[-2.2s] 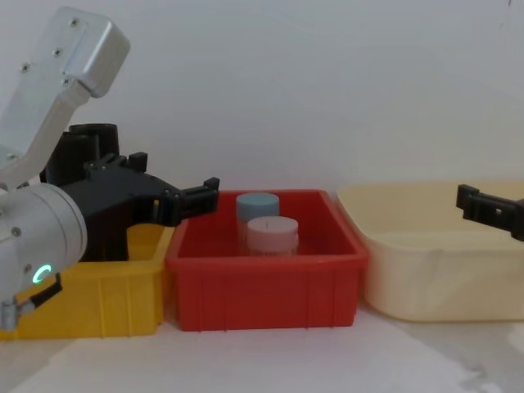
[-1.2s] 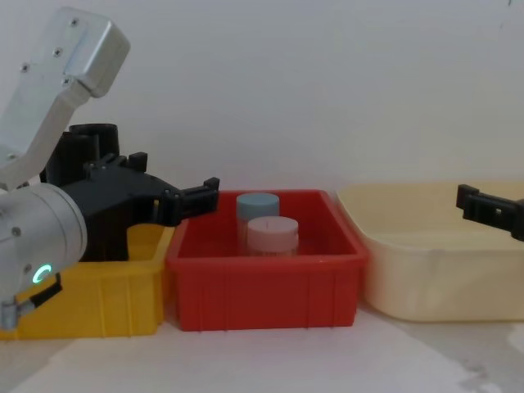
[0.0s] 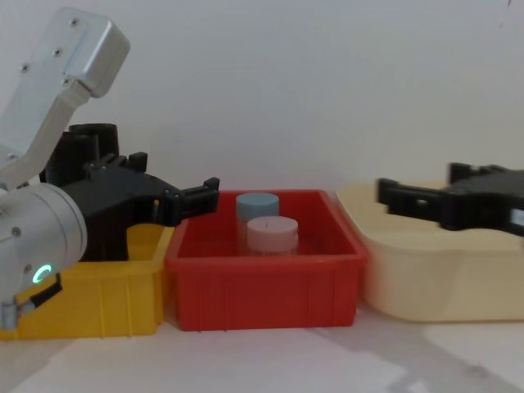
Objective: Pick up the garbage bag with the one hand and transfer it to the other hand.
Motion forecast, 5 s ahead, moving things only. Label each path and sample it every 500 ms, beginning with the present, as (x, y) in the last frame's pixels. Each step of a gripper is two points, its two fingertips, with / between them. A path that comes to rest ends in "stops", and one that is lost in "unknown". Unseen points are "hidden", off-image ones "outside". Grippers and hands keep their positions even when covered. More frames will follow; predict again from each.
toothpick jar with pink lid: (273, 261) (273, 261) (273, 261) (273, 260) (279, 259) (281, 258) (286, 255) (299, 208) (352, 153) (398, 158) (424, 192)
right gripper: (382, 195)/(453, 174) (279, 190)/(346, 162) (240, 208)/(302, 173) (237, 227)/(292, 188) (245, 233)/(299, 196) (248, 240)/(299, 207) (254, 237)/(293, 212) (269, 184)/(310, 164) (325, 127)/(366, 110) (366, 127)/(411, 106) (384, 153)/(434, 127)

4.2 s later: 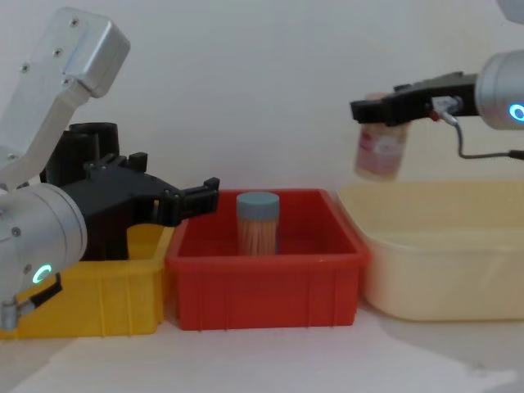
toothpick jar with pink lid: (382, 137) (408, 172) (434, 206) (454, 234) (455, 235) (456, 235) stops
black garbage bag roll: (75, 216) (75, 216) (75, 216) (75, 216) (75, 216) (74, 216) (74, 216) (74, 215) (73, 204) (82, 158) (124, 105)
left gripper: (214, 196)/(141, 163) (212, 197)/(139, 165) (210, 199)/(137, 167) (197, 199)/(123, 169) (140, 197)/(63, 170) (96, 194)/(19, 171) (102, 192)/(39, 173) (108, 189)/(59, 174) (103, 179)/(77, 169) (108, 131)/(83, 125) (153, 81)/(128, 79)
right gripper: (355, 111)/(397, 94) (373, 137)/(420, 115) (391, 163)/(443, 135) (405, 184)/(461, 152) stops

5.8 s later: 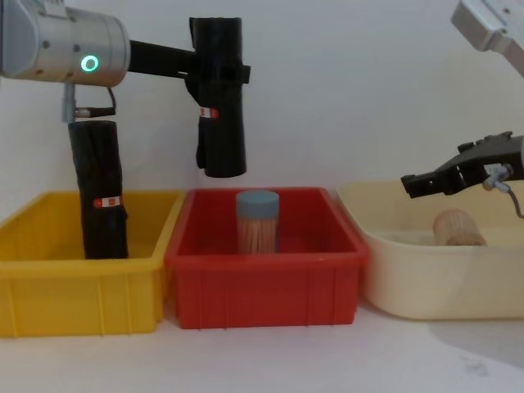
black garbage bag roll: (219, 97) (233, 96) (244, 96) (245, 95) (246, 95) (246, 95) (245, 95) (245, 96) (244, 96) (240, 95) (263, 95)
left gripper: (246, 75)/(224, 73) (259, 73)/(237, 72) (270, 72)/(248, 71) (272, 72)/(250, 71) (273, 72)/(251, 71) (273, 72)/(251, 71) (273, 72)/(251, 71) (273, 72)/(251, 71) (273, 72)/(250, 71) (274, 72)/(250, 71) (277, 73)/(247, 71)
right gripper: (406, 186)/(462, 153) (362, 170)/(416, 142) (318, 157)/(369, 136) (284, 148)/(336, 141) (255, 134)/(317, 137) (231, 122)/(297, 129) (220, 121)/(286, 126) (208, 120)/(275, 122) (200, 119)/(264, 119) (203, 117)/(253, 118) (230, 118)/(273, 118)

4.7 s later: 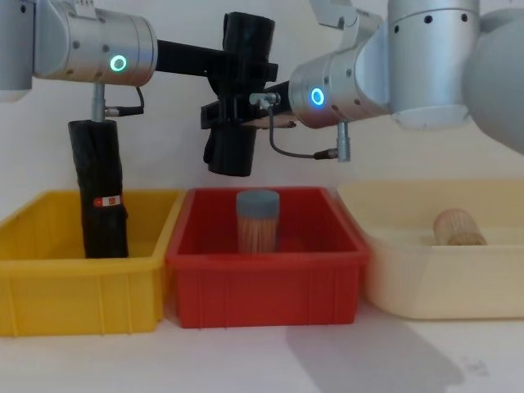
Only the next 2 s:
toothpick jar with pink lid: (459, 233) (459, 233) (459, 233) (477, 234) (499, 234)
black garbage bag roll: (239, 94) (279, 96) (319, 98) (389, 123) (466, 154)
left gripper: (274, 72)/(250, 71) (279, 73)/(245, 71) (284, 74)/(239, 70) stops
right gripper: (205, 117)/(249, 117) (247, 119)/(288, 119) (290, 122)/(328, 121) (352, 133)/(389, 128) (419, 146)/(455, 136)

